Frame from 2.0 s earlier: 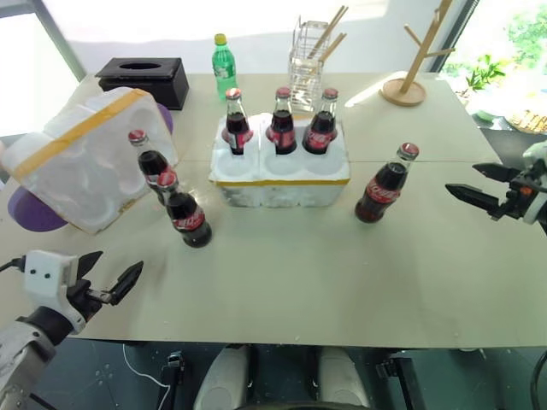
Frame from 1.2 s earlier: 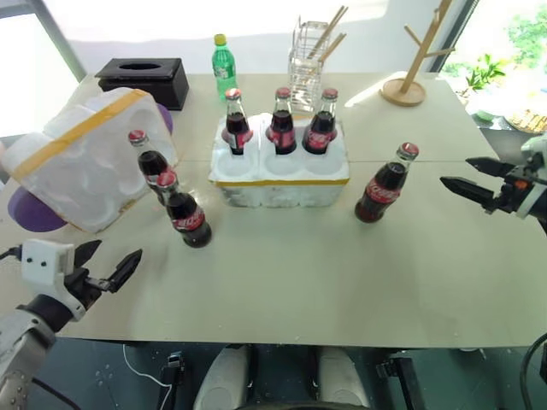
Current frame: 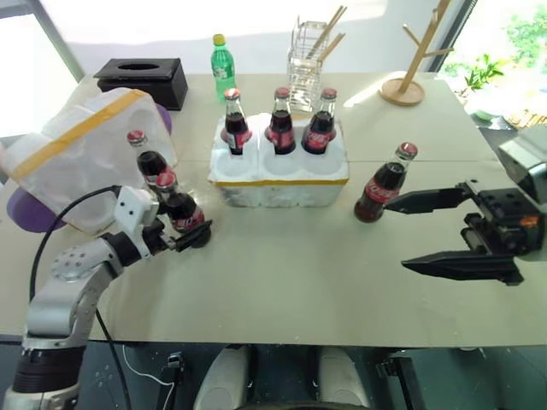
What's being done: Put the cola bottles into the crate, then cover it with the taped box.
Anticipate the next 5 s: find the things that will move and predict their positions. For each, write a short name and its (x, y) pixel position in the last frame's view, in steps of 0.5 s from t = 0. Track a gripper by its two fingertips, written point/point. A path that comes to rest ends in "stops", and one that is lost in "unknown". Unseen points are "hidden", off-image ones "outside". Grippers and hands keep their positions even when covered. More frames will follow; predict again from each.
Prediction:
glass cola bottle: (185, 214) (189, 215) (254, 115) (275, 134) (292, 149) (283, 149) stops
glass cola bottle: (157, 169) (157, 169) (157, 169) (157, 169) (157, 169) (157, 169) (157, 169) (160, 152) (165, 124) (184, 94) (230, 127)
left gripper: (181, 202)/(212, 221) (190, 206)/(215, 224) (264, 106)/(287, 134) (283, 126)/(303, 152) (293, 141)/(315, 167) (187, 175)/(217, 195) (141, 169)/(179, 182) (148, 152)/(181, 167) (166, 130)/(195, 149) (193, 104)/(219, 127) (235, 135)/(252, 157)
right gripper: (384, 206)/(401, 263) (368, 196)/(380, 250) (369, 190)/(374, 240) (376, 183)/(373, 226) (382, 177)/(371, 215) (382, 174)/(370, 211) (365, 172)/(357, 212) (361, 174)/(352, 214) (360, 177)/(351, 218) stops

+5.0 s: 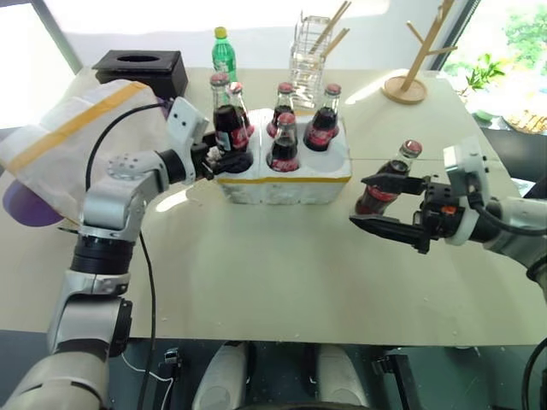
glass cola bottle: (230, 127) (230, 149) stops
glass cola bottle: (384, 186) (384, 186) (384, 186) (384, 186) (384, 186) (379, 184) (392, 143) (331, 120) (317, 143) (313, 148) (313, 149)
left gripper: (235, 135)/(252, 157) (229, 142)/(250, 166) (155, 113)/(185, 143) (207, 157)/(227, 195) (242, 171)/(257, 211) (250, 174)/(263, 215) (250, 173)/(263, 215) (244, 165)/(262, 203) (233, 171)/(250, 208) (101, 196)/(125, 232) outside
right gripper: (361, 180)/(349, 218) (361, 176)/(348, 214) (371, 166)/(358, 207) (410, 177)/(385, 202) (414, 184)/(383, 195) (386, 177)/(357, 189) (383, 138)/(358, 149) (323, 118)/(300, 128) (318, 128)/(294, 149) (363, 133)/(349, 169) (353, 116)/(349, 165)

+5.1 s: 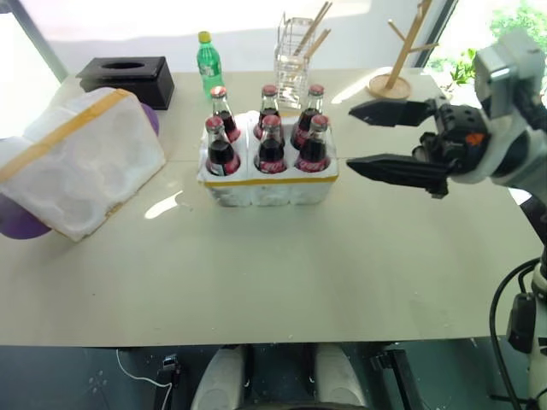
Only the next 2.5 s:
white foam box with yellow tape: (90, 159) (86, 125) (81, 83) (115, 48) (188, 79) (261, 110)
left gripper: outside (28, 189)/(18, 218) (37, 152)/(41, 170) (68, 103)/(78, 121) (126, 112)/(131, 135) (184, 120)/(185, 149)
right gripper: (348, 112)/(345, 162) (357, 129)/(351, 177) (369, 144)/(360, 189) (383, 152)/(370, 194) (390, 155)/(376, 195) (398, 159)/(381, 196)

